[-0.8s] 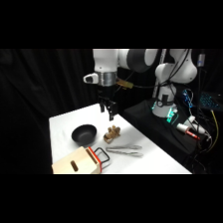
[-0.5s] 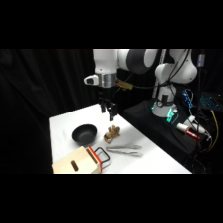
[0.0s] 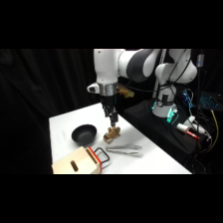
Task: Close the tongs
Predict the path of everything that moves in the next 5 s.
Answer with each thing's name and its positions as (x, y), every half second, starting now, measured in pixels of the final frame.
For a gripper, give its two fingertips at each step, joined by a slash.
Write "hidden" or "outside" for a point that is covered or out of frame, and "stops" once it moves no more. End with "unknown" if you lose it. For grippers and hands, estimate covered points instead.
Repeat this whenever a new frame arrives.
black robot gripper: (107, 117)/(113, 126) (112, 125)/(116, 135) (114, 133)/(117, 143) (117, 142)/(119, 151) (120, 147)/(122, 156) (121, 150)/(122, 154) (122, 151)/(122, 154) (121, 149)/(124, 158) (122, 144)/(125, 155) (120, 137)/(126, 148) (117, 130)/(126, 143)

